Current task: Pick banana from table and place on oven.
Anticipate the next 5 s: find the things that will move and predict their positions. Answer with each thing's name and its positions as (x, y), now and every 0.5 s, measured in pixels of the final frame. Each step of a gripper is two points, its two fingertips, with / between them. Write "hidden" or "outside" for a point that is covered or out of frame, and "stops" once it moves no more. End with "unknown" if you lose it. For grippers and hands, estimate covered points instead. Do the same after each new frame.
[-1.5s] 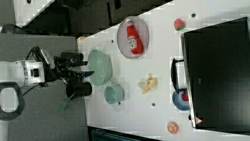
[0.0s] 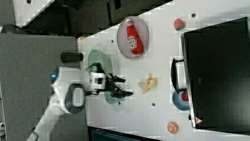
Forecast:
yellow plush peeled banana: (148, 84) (148, 84) (148, 84) (147, 81) (140, 76) (112, 71) (138, 73) (172, 75) (206, 77) (209, 81) (208, 81)
black two-finger robot gripper: (125, 81)/(133, 93) (133, 82)/(141, 94) (140, 83)/(148, 94) (143, 82)/(150, 91) (138, 78)/(140, 83) (109, 73)/(112, 79) (134, 75)/(138, 83) (165, 78)/(171, 87) (197, 81)/(204, 92) (202, 80)/(214, 97) (168, 70)/(179, 88)

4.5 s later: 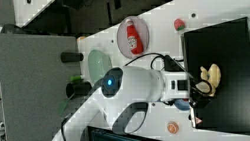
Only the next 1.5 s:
black two-finger robot gripper: (203, 81)/(215, 97) (170, 70)/(181, 88) (122, 68)/(130, 87) (81, 67)/(84, 86)

